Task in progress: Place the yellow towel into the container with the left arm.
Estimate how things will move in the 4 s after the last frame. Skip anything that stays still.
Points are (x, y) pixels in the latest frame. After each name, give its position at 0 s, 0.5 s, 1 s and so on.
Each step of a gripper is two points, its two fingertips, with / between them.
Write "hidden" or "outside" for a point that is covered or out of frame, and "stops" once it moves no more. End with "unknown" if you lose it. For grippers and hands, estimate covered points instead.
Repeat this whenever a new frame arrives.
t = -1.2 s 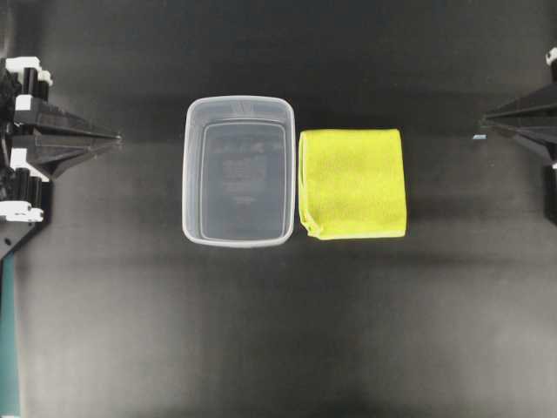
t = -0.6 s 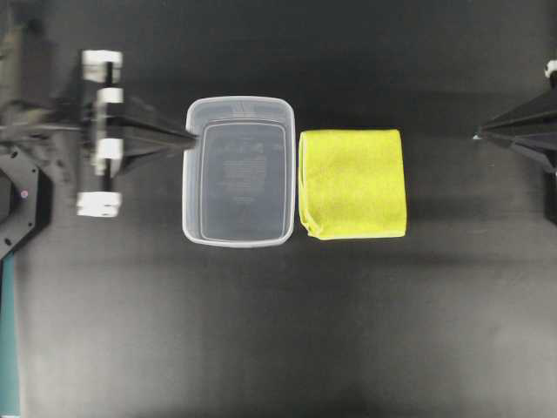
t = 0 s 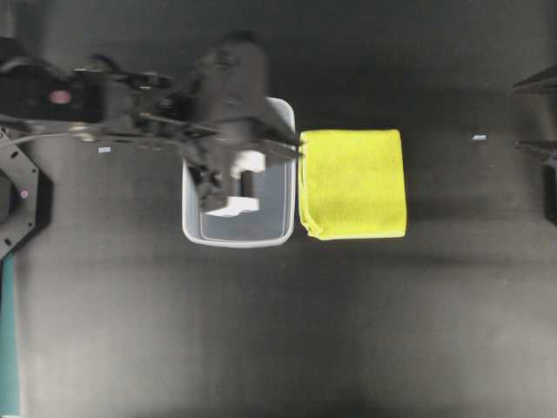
yellow towel: (352, 184) (352, 184) (352, 184) (356, 184) (347, 153) (302, 153) (248, 162) (239, 172) (241, 179)
left gripper: (302, 142)/(301, 156) (353, 133)/(354, 179) (361, 149)/(364, 193) (359, 172)/(360, 187) (350, 144)/(351, 152) (305, 143)/(306, 151) (250, 152)/(251, 160) (242, 143)/(243, 173) (244, 132)/(245, 184)
right gripper: (511, 89)/(515, 145) (522, 88)/(526, 144) (525, 89)/(529, 144) (525, 90)/(530, 145) (532, 87)/(536, 143) stops

